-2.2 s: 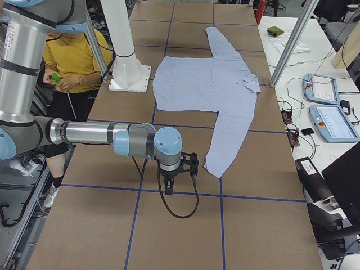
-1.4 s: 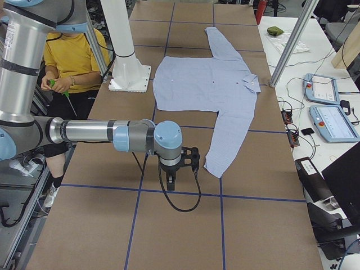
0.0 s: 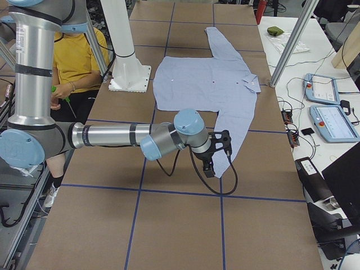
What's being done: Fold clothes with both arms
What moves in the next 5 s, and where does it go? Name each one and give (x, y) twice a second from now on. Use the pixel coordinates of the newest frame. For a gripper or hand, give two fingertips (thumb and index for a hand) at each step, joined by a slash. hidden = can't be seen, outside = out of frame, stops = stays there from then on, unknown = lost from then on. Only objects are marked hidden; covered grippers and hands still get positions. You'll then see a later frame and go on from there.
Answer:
light blue long-sleeved shirt: (213, 93) (213, 93) (213, 93) (213, 93) (213, 93) (213, 93) (213, 93) (212, 92) (211, 88) (210, 85) (209, 83)
hand on the left: (58, 105)/(57, 109) outside outside outside outside outside outside outside outside (67, 107)/(66, 113) (67, 108)/(67, 113)
robot's right gripper: (211, 154)/(213, 174) (216, 153)/(215, 171) (214, 153)/(211, 168) (211, 158)/(208, 170) (210, 162)/(207, 173) (209, 163)/(207, 172) (208, 166)/(208, 168) (213, 158)/(213, 159) (230, 130)/(230, 130) (244, 84)/(244, 84) (237, 57)/(237, 57)

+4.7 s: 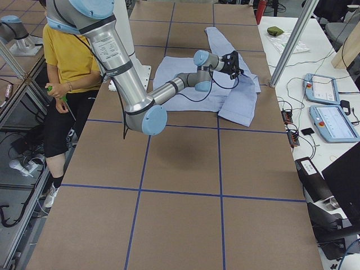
green-handled reacher stick: (62, 100) (62, 100) (62, 100) (63, 101) (64, 106) (64, 114) (65, 108) (66, 102) hidden hidden hidden
hand on the left: (67, 107)/(66, 113) (67, 108)/(67, 113) (68, 109)/(67, 114) (71, 118)/(72, 123) (75, 127)/(76, 131) (76, 130)/(77, 134) (74, 121)/(74, 126) (71, 114)/(71, 119) outside outside outside
hand on the right: (48, 84)/(47, 93) (48, 84)/(48, 93) (48, 84)/(48, 93) (49, 85)/(48, 93) (45, 88)/(44, 97) (40, 93)/(39, 102) (46, 89)/(45, 97) (51, 85)/(50, 93) outside outside outside
robot's left gripper: outside outside outside outside outside outside outside/(207, 2) (212, 9)/(208, 13) (211, 22)/(209, 26) (210, 27)/(209, 29) (209, 28)/(209, 30)
robot's right gripper: (242, 71)/(242, 71) (235, 51)/(235, 51) (224, 56)/(224, 56) (216, 60)/(216, 60) (218, 48)/(218, 54) (232, 52)/(231, 60) (236, 70)/(238, 80) (225, 94)/(231, 106) (216, 111)/(222, 126) stops

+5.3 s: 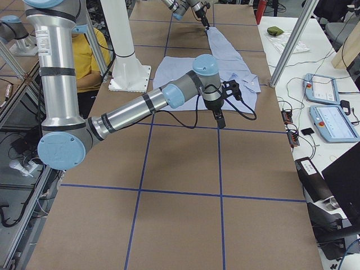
hand on the right: outside outside outside outside outside outside outside (76, 101)/(78, 109) (77, 101)/(78, 109) (77, 98)/(78, 105) (77, 93)/(77, 100)
robot's left gripper: (209, 29)/(208, 31) (208, 30)/(208, 32) (208, 31)/(208, 31) (209, 31)/(209, 31) (218, 32)/(218, 32) (216, 47)/(216, 46) (216, 56)/(216, 56) (216, 63)/(216, 63) (214, 66)/(214, 66) (207, 74)/(205, 73) (202, 72)/(196, 72)

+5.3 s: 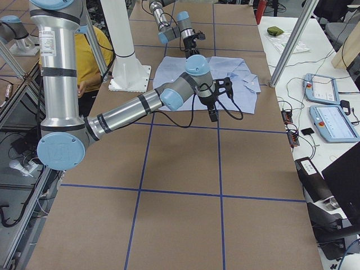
hand on the left: outside outside outside outside (83, 83)/(80, 90) (84, 83)/(82, 90) (85, 83)/(83, 90) (85, 83)/(84, 90) (83, 86)/(82, 93) (82, 89)/(80, 96) (81, 91)/(79, 97)
robot's left gripper: (199, 66)/(192, 67) (193, 53)/(187, 55) (186, 49)/(182, 52) (176, 52)/(173, 56) (170, 55)/(168, 59) (167, 57)/(166, 60) stops
robot's right gripper: (213, 104)/(216, 120) (194, 98)/(194, 112) (176, 96)/(174, 108) (167, 96)/(165, 108) (166, 96)/(164, 108) stops

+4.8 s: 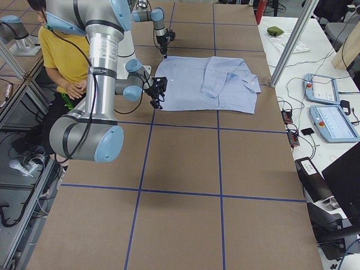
light blue long-sleeved shirt: (206, 84) (206, 84) (206, 84) (206, 84) (206, 84) (206, 84) (205, 83) (198, 78) (196, 78) (195, 78) (198, 79)
hand on the left: (80, 91)/(79, 97) (81, 92)/(81, 97) (81, 90)/(80, 95) (79, 90)/(77, 94) (76, 90)/(74, 94) (76, 90)/(74, 94) (78, 90)/(77, 95) (77, 90)/(74, 96) (79, 94)/(77, 100) (82, 98)/(81, 104) (81, 99)/(80, 105)
hand on the right: (76, 85)/(77, 91) (80, 88)/(80, 93) (83, 90)/(83, 95) (81, 90)/(82, 95) (78, 90)/(80, 94) (78, 90)/(79, 95) (81, 91)/(79, 96) outside outside (85, 96)/(82, 101) (83, 96)/(80, 101)
robot's left gripper: (166, 59)/(166, 60) (166, 60)/(166, 60) (166, 60)/(166, 60) (167, 60)/(167, 60) (167, 60)/(167, 60) (167, 60)/(167, 60) (166, 60)/(166, 60) (162, 47)/(162, 47) (155, 23)/(155, 23) (171, 35)/(171, 35) (194, 33)/(194, 33)
robot's right gripper: (164, 97)/(162, 109) (163, 98)/(161, 110) (162, 100)/(160, 110) (163, 103)/(161, 110) (161, 105)/(160, 111) (161, 106)/(160, 110) (160, 108)/(160, 108) (156, 95)/(156, 95) (153, 71)/(153, 71) (168, 68)/(168, 68) (196, 68)/(195, 68)

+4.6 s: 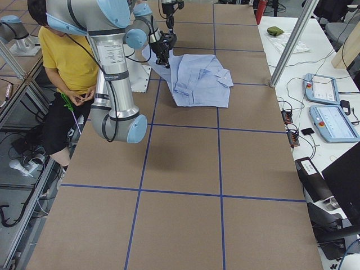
light blue long-sleeved shirt: (195, 78) (198, 79) (202, 80) (205, 80) stops
robot's left gripper: (174, 36)/(174, 36) (196, 33)/(196, 33) (210, 43)/(210, 43) (214, 51)/(214, 51) (216, 54)/(216, 54) (218, 53)/(218, 54) (215, 48)/(212, 53) (202, 44)/(198, 48) (192, 50)/(189, 53) (186, 56)/(183, 58) (182, 58)/(182, 58)
robot's right gripper: (171, 68)/(171, 68) (199, 69)/(199, 69) (221, 84)/(221, 84) (228, 91)/(228, 91) (232, 99)/(232, 99) (233, 97)/(233, 97) (228, 90)/(227, 97) (224, 87)/(223, 98) stops

